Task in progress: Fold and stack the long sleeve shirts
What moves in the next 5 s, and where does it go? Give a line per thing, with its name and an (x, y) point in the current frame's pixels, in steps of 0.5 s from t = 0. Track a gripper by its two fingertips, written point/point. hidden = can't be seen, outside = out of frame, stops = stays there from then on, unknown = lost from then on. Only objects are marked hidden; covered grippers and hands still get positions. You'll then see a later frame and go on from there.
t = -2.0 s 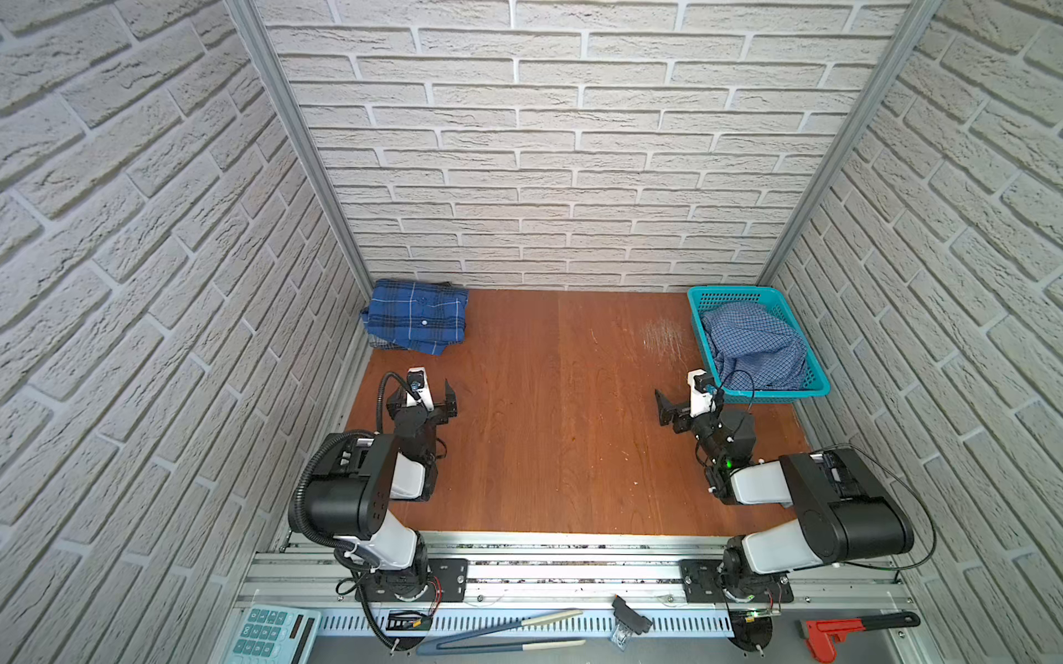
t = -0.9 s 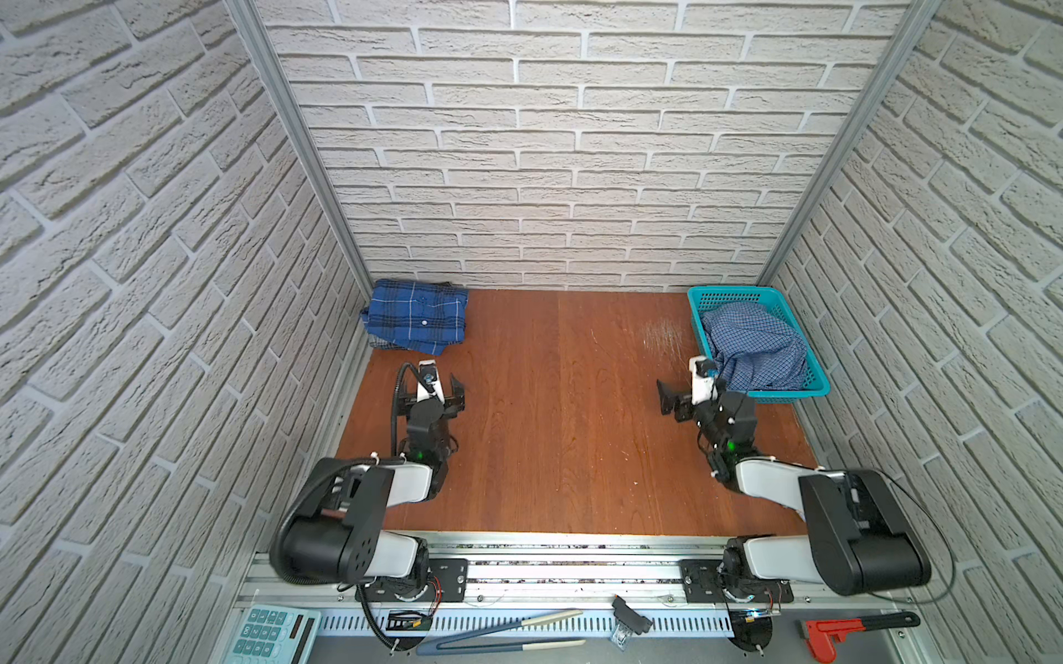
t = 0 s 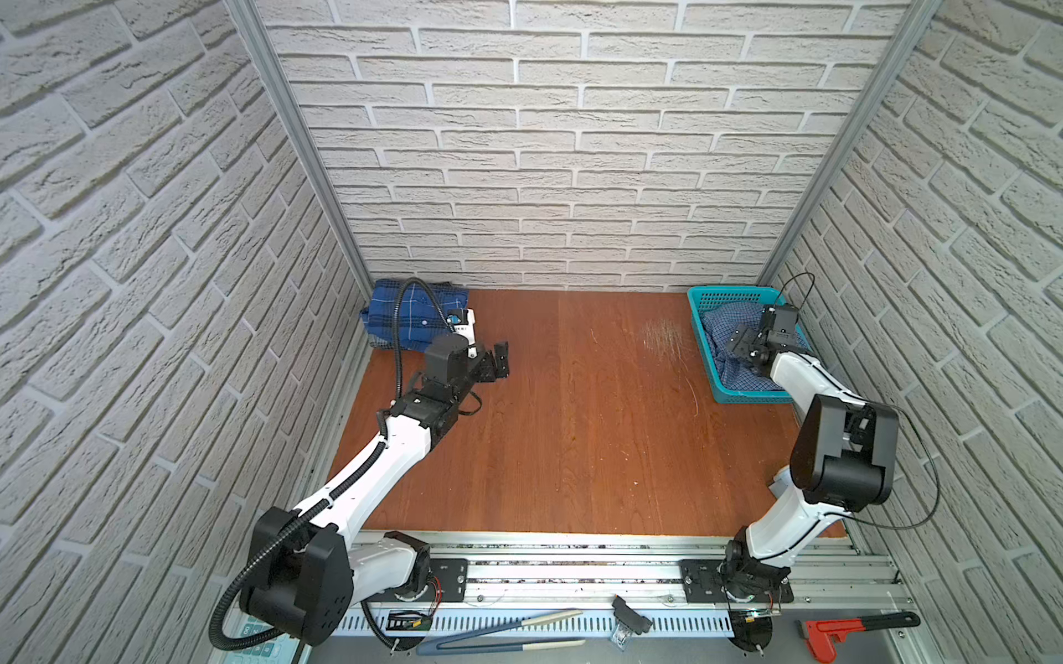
blue checked long sleeve shirt: (754, 345) (754, 344) (750, 327) (716, 308) (656, 369) (644, 410) (644, 410) (643, 410) (647, 397) (644, 390) (633, 385)
left gripper: (492, 340)/(507, 344) (512, 350)/(520, 367) (518, 346)/(525, 365) (502, 343)/(513, 354) (493, 351)/(506, 354) (561, 383)/(560, 410) (576, 385)/(575, 403) (517, 325)/(520, 349) (591, 383)/(587, 404) (591, 365)/(586, 377) (542, 313)/(547, 325)
right gripper: (733, 340)/(747, 334) (745, 335)/(752, 332) (771, 271)/(778, 267) (746, 179)/(753, 177) (683, 239)/(691, 241) (656, 362)/(668, 380) (608, 413)/(611, 428) (625, 417)/(626, 423) (681, 407)/(685, 412) (703, 408)/(706, 413) (688, 396)/(692, 406)

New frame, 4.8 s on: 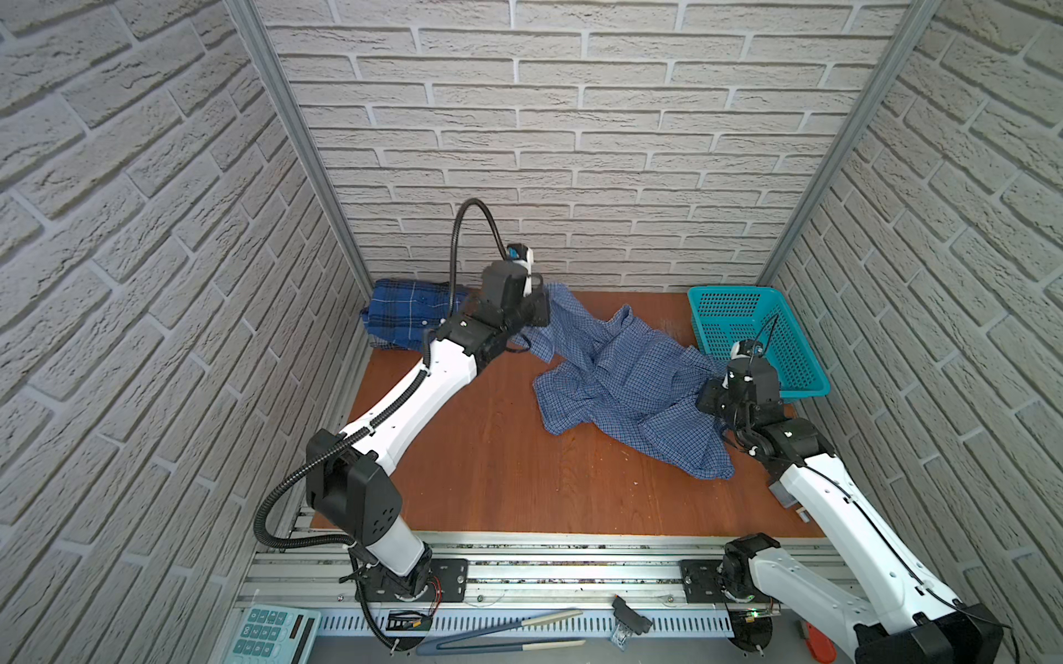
blue checked long sleeve shirt: (635, 383) (631, 387) (631, 387) (635, 385) (598, 359) (554, 378) (545, 380) (591, 333) (604, 312) (603, 268) (575, 349)
left gripper: (545, 294)/(548, 300) (538, 341)/(545, 361) (554, 392)/(555, 413) (561, 389)/(561, 401) (512, 315)/(515, 322) (461, 325)/(464, 330) (456, 310)/(460, 316) (450, 242)/(455, 250) (466, 195)/(470, 204) (448, 199)/(453, 206) (458, 323)/(460, 330)
right gripper: (701, 395)/(704, 400) (668, 397)/(675, 415) (625, 421)/(632, 443) (605, 421)/(609, 432) (605, 349)/(608, 354) (573, 398)/(583, 415) (588, 409)/(594, 421) (716, 323)/(723, 325) (743, 236)/(750, 233) (763, 224)/(770, 222) (663, 314)/(667, 322)

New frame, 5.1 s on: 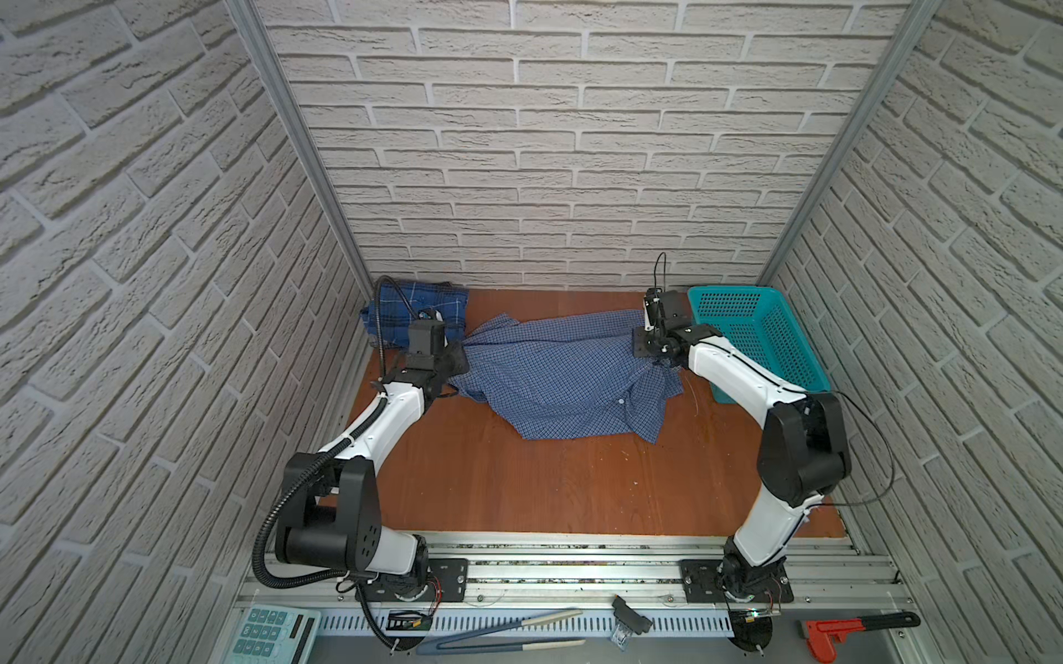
blue checked long sleeve shirt: (568, 372) (566, 370) (563, 368) (564, 373) (579, 404) (579, 420) (569, 426) (562, 393) (557, 334) (552, 378) (547, 393)
left gripper: (462, 354)/(463, 360) (459, 352)/(462, 358) (457, 350)/(460, 357) (455, 349)/(458, 356) (455, 352)/(457, 359) (455, 348)/(457, 354) (454, 338)/(457, 344) (439, 331)/(442, 338) (414, 326)/(417, 333) (433, 341)/(437, 348) (437, 336)/(449, 359)
right gripper: (636, 337)/(640, 347) (618, 369)/(622, 378) (601, 401)/(605, 409) (592, 416)/(596, 422) (617, 362)/(621, 369) (632, 367)/(635, 374) (638, 411)/(640, 419) (660, 402)/(663, 407) (693, 357)/(697, 358) (686, 380)/(688, 387) (644, 457)/(644, 480)

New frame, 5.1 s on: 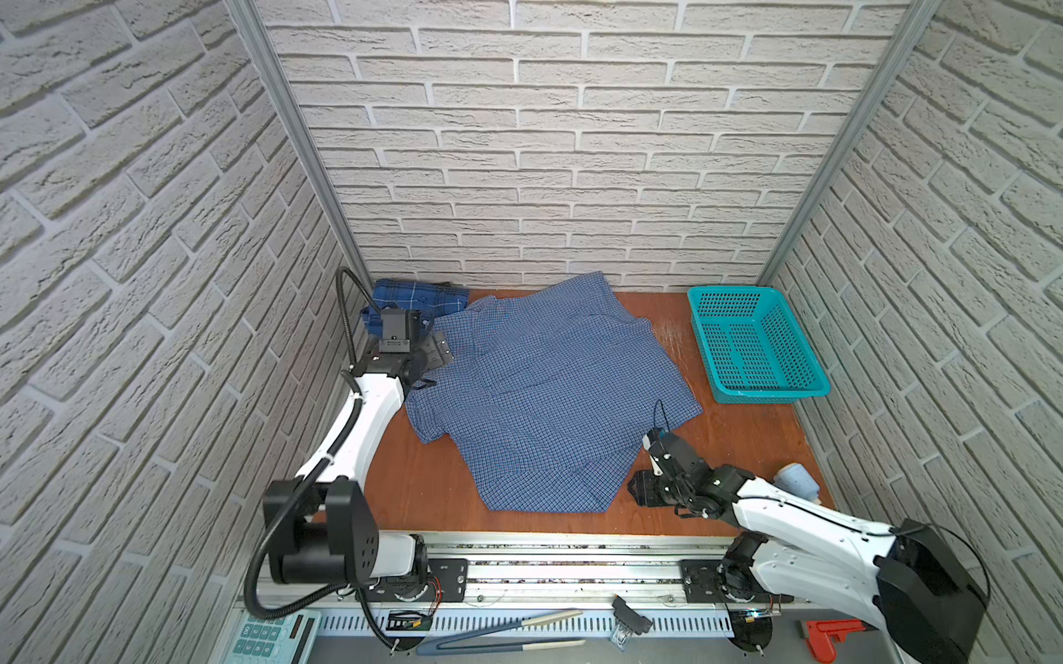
left gripper: (437, 334)/(450, 360) (487, 360)/(494, 381) (537, 386)/(538, 401) (546, 390)/(546, 404) (548, 393)/(546, 408) (518, 370)/(523, 395) (500, 458)/(503, 483) (497, 435)/(505, 461) (505, 447)/(506, 474) (497, 451)/(500, 477) (485, 450)/(492, 475)
right gripper: (635, 475)/(635, 501) (632, 457)/(633, 482) (630, 440)/(632, 462) (648, 441)/(651, 450) (630, 393)/(635, 398) (644, 397)/(648, 422) (644, 408)/(641, 427) (656, 417)/(656, 438) (637, 437)/(638, 449) (645, 444)/(645, 458) (662, 447)/(661, 465)

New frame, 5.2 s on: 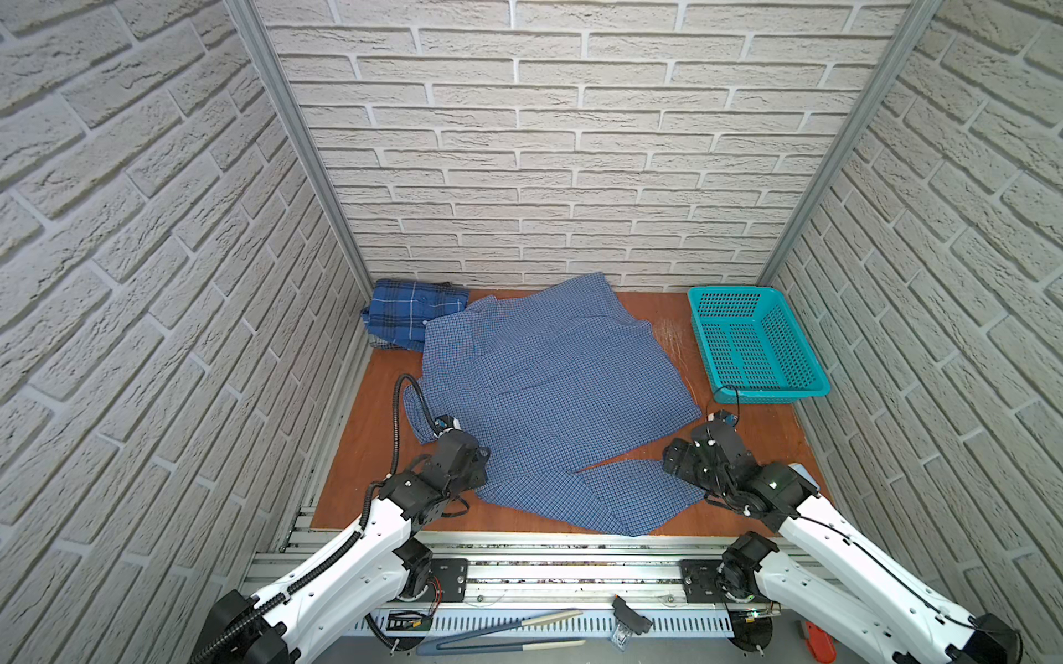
blue checked long sleeve shirt: (555, 403) (555, 403) (555, 403) (557, 402) (561, 400) (561, 397) (559, 389) (556, 381) stops
left gripper: (480, 450)/(488, 475) (481, 440)/(491, 463) (492, 452)/(498, 469) (499, 451)/(501, 458) (491, 439)/(494, 446) (479, 440)/(482, 447) (471, 418)/(474, 424) (464, 395)/(466, 402) (460, 377)/(464, 387) stops
right gripper: (669, 448)/(668, 468) (669, 406)/(662, 429) (675, 405)/(670, 420) (679, 412)/(677, 419) (691, 409)/(688, 416) (688, 393)/(687, 400) (676, 375)/(674, 382) (664, 356)/(662, 364) (649, 349)/(647, 364) (660, 388)/(656, 407) (652, 435)/(650, 456)

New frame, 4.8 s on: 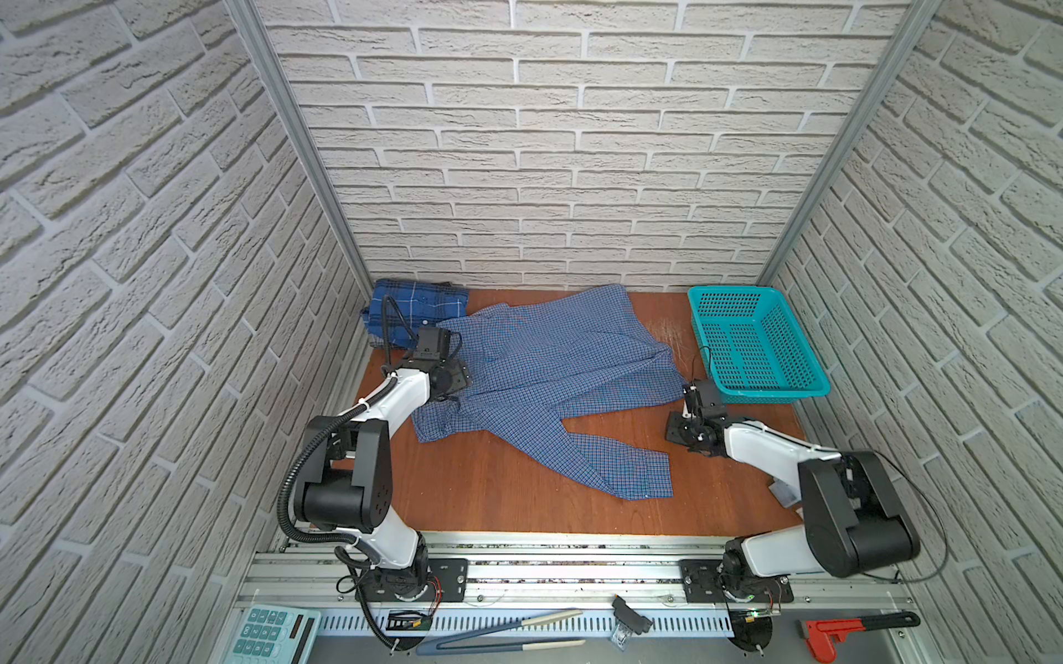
left gripper: (463, 369)/(468, 385) (462, 387)/(463, 402) (458, 385)/(460, 400) (459, 380)/(463, 396) (460, 375)/(466, 392) (474, 364)/(482, 383) (505, 357)/(512, 377) (495, 389)/(501, 406) (493, 396)/(497, 413) (484, 383)/(490, 403) (475, 370)/(483, 392)
right gripper: (671, 417)/(666, 437) (623, 461)/(626, 486) (588, 486)/(595, 496) (579, 435)/(584, 443) (570, 383)/(574, 390) (546, 378)/(550, 391) (540, 392)/(543, 407) (520, 367)/(524, 382) (522, 374)/(525, 388) (576, 362)/(577, 379) (628, 344)/(626, 365)

